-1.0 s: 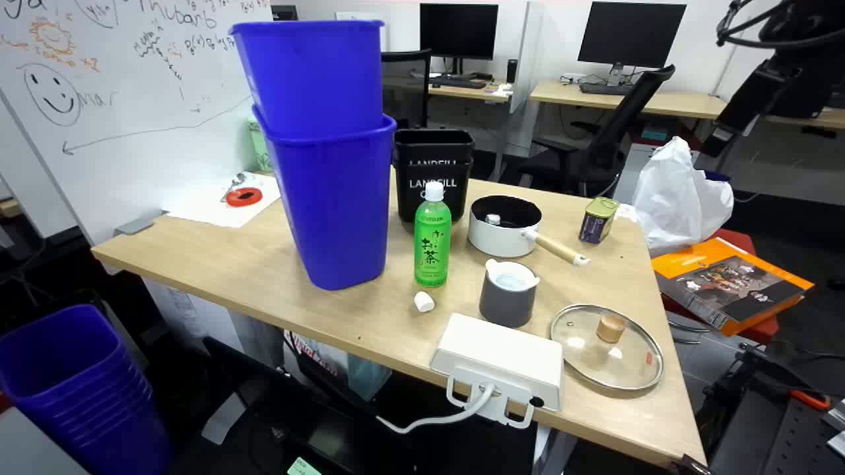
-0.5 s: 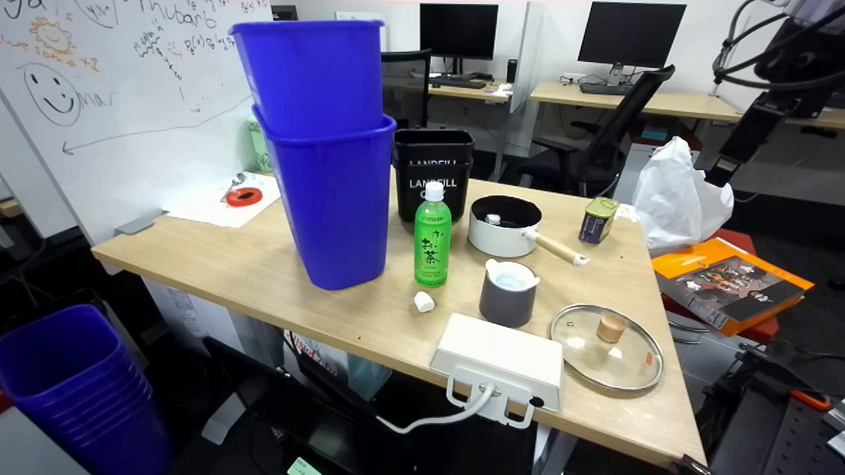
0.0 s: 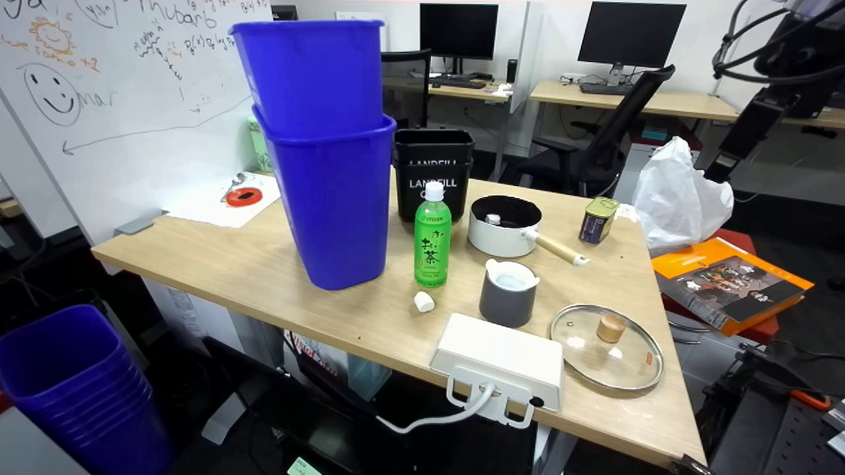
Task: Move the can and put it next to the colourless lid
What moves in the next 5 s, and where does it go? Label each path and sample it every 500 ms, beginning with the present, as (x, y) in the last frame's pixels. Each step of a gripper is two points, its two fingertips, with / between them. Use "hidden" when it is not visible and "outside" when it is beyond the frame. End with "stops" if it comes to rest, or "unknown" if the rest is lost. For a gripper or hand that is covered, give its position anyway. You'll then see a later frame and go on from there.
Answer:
gripper: (734, 151)/(714, 177) (723, 179)/(697, 205) (710, 204)/(668, 227) (709, 204)/(665, 226) (686, 216)/(639, 232) (680, 218)/(631, 232) (673, 220)/(625, 232) (674, 222)/(625, 232) (650, 222)/(602, 216) (628, 211)/(588, 199) (627, 213)/(591, 197)

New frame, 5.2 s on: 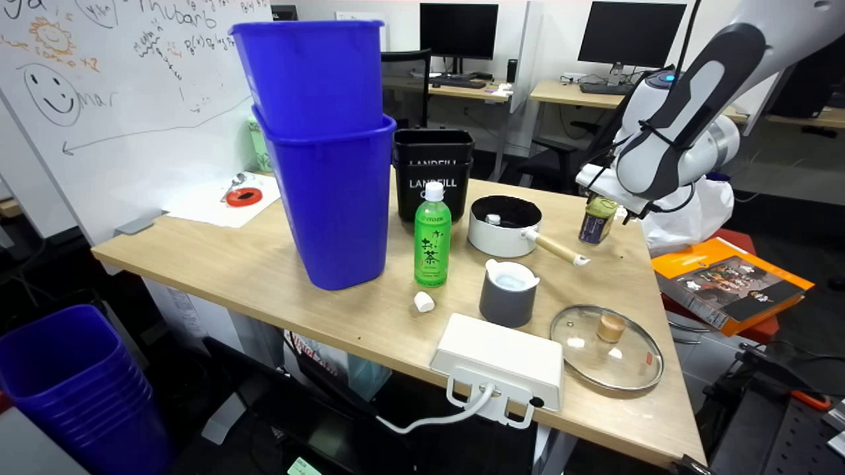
blue and gold Spam can: (598, 220) (595, 219) (594, 219) (600, 224) (603, 226) (599, 220) (599, 222) (610, 244) (622, 265) (629, 279) (629, 276)
gripper: (626, 220)/(592, 202) (612, 228)/(588, 212) (610, 223)/(589, 209) (609, 224)/(588, 212) (628, 232)/(604, 223) (618, 218)/(592, 211) (617, 219)/(586, 212) (653, 257)/(618, 252) (650, 280)/(618, 276) (649, 271)/(607, 266) (653, 270)/(604, 264)

